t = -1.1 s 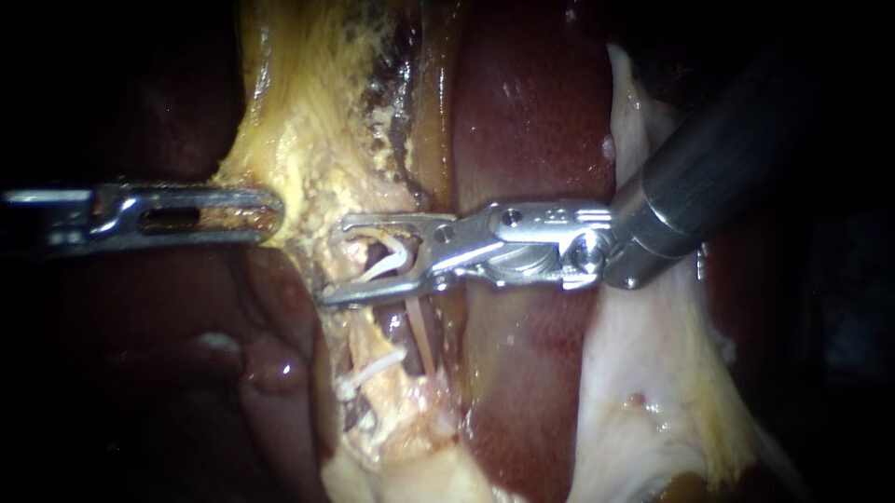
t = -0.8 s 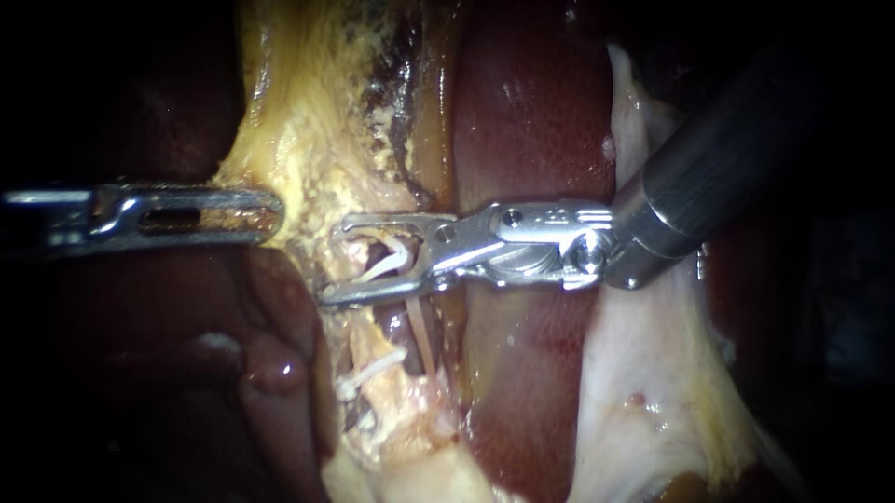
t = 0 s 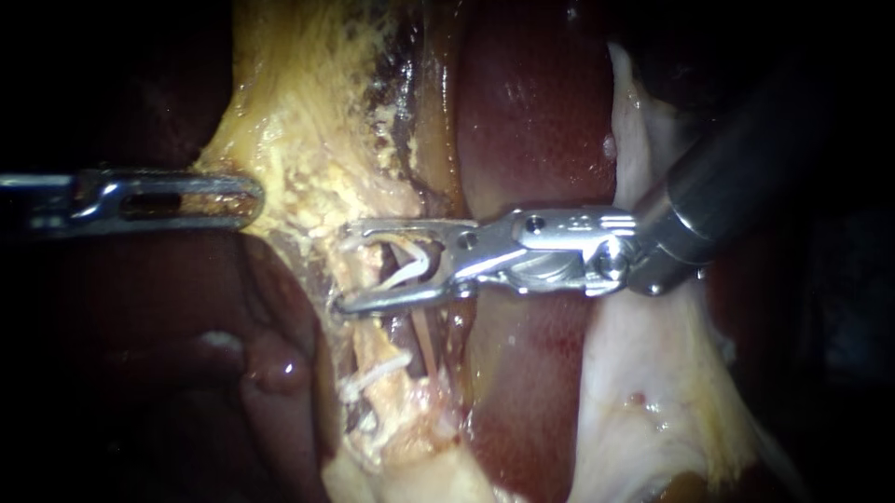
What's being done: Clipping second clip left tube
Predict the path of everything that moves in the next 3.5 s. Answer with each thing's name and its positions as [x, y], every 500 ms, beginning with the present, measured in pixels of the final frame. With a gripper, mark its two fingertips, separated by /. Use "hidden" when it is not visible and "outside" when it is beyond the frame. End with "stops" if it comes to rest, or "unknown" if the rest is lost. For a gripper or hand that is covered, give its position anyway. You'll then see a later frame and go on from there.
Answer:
white surgical clip: [392, 267] [452, 278] [428, 314] [410, 337] [392, 356] [374, 368] [359, 373] [350, 375]
left gripper: [263, 200]/[257, 207] [253, 191]/[248, 198] stops
right gripper: [352, 229]/[336, 306] [408, 238]/[403, 326] [390, 277]/[386, 358] [371, 306]/[366, 381] [362, 327]/[348, 408] [350, 339]/[333, 421] [338, 348]/[320, 424] [317, 365]/[309, 408]

